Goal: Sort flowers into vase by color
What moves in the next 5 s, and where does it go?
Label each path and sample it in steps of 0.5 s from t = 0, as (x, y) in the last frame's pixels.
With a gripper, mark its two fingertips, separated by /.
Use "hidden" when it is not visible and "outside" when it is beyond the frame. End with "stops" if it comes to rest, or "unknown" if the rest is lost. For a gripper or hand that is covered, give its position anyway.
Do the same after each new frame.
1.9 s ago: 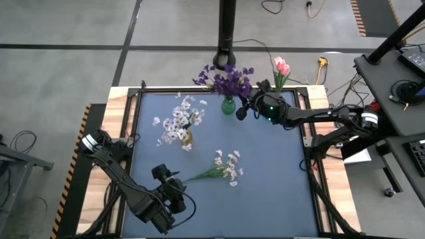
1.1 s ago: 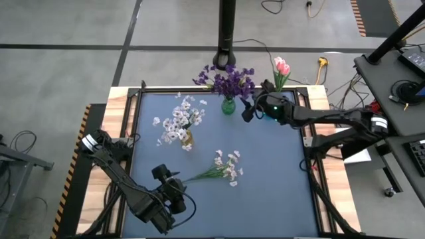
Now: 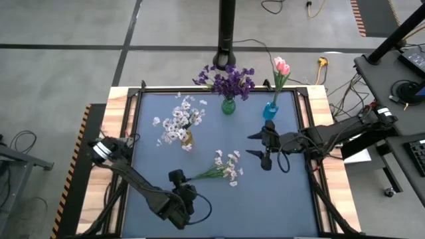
white flower bunch: (220, 170) (220, 170) (220, 170) (220, 171) (227, 183) (232, 193) (232, 188) (236, 187) (236, 181) (235, 175) (238, 173)
robot's left gripper: (191, 179)/(194, 190) (194, 177)/(197, 185) (195, 177)/(197, 183) (196, 179)/(196, 180) (199, 183)/(199, 183) (196, 182)/(196, 182) (200, 183)/(200, 183) (201, 183)/(201, 183) (202, 179)/(202, 179) (204, 173)/(204, 173) (209, 172)/(209, 172)
robot's right gripper: (246, 149)/(248, 137) (244, 152)/(245, 140) (242, 154)/(243, 142) (242, 155)/(243, 144) (247, 157)/(248, 146) (250, 155)/(251, 143) (244, 163)/(244, 152) (229, 172)/(228, 158) (220, 179)/(219, 165) (216, 181)/(215, 167) (215, 178)/(215, 165)

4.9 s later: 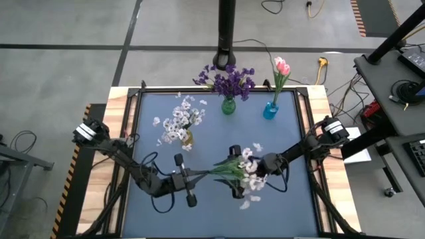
white flower bunch: (238, 173) (238, 173) (238, 173) (233, 172) (221, 163) (216, 158) (209, 160) (205, 151) (203, 142) (202, 138) (201, 136)
robot's left gripper: (209, 172)/(209, 172) (209, 173)/(209, 173) (207, 169)/(208, 170) (201, 170)/(205, 181) (194, 170)/(197, 182) (187, 170)/(189, 181) (182, 174)/(183, 186) (175, 180)/(175, 192) (172, 177)/(173, 189) stops
robot's right gripper: (215, 178)/(215, 165) (215, 176)/(215, 165) (215, 172)/(215, 172) (213, 171)/(213, 170) (216, 162)/(216, 162) (214, 158)/(214, 157) (203, 158)/(204, 157) (196, 149)/(196, 148) (195, 130)/(195, 130) stops

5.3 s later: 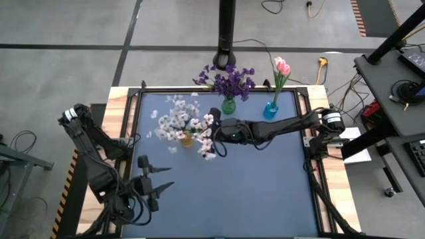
white flower bunch: (201, 137) (200, 137) (200, 138) (200, 138) (200, 139) (199, 139) (198, 139) (197, 138) (197, 133) (197, 127) (197, 123)
robot's left gripper: (171, 170)/(174, 182) (172, 162)/(176, 171) (171, 142)/(180, 153) (174, 145)/(182, 157) (171, 144)/(182, 158) (170, 138)/(181, 148) (176, 138)/(186, 148) (179, 135)/(188, 146) (181, 134)/(190, 145) stops

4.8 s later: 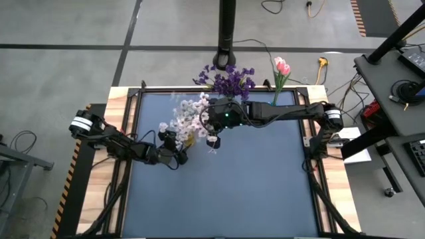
white flower bunch: (197, 124) (197, 122) (196, 122) (192, 124) (187, 125) (184, 125) stops
robot's right gripper: (198, 127)/(198, 126) (197, 126)/(197, 126) (194, 125)/(194, 125) (190, 125)/(190, 125) (189, 128)/(189, 127) (188, 131)/(188, 131) (189, 133)/(189, 129) (192, 135)/(193, 127) (193, 134)/(194, 126) (200, 132)/(201, 123) (206, 132)/(207, 123)

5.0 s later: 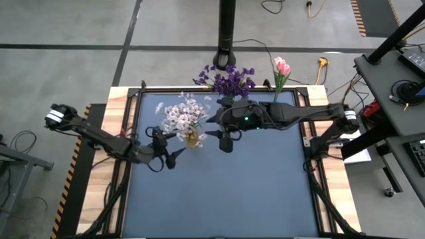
robot's left gripper: (178, 135)/(185, 148) (172, 138)/(179, 152) (164, 157)/(167, 174) (164, 164)/(166, 182) (163, 158)/(166, 176) (155, 189)/(145, 207) (148, 168)/(137, 185) (158, 158)/(153, 175) (158, 148)/(157, 165) stops
robot's right gripper: (206, 132)/(207, 123) (212, 129)/(212, 120) (234, 155)/(234, 144) (250, 155)/(249, 144) (265, 137)/(267, 127) (280, 135)/(281, 125) (280, 136)/(281, 126) (271, 138)/(272, 130) stops

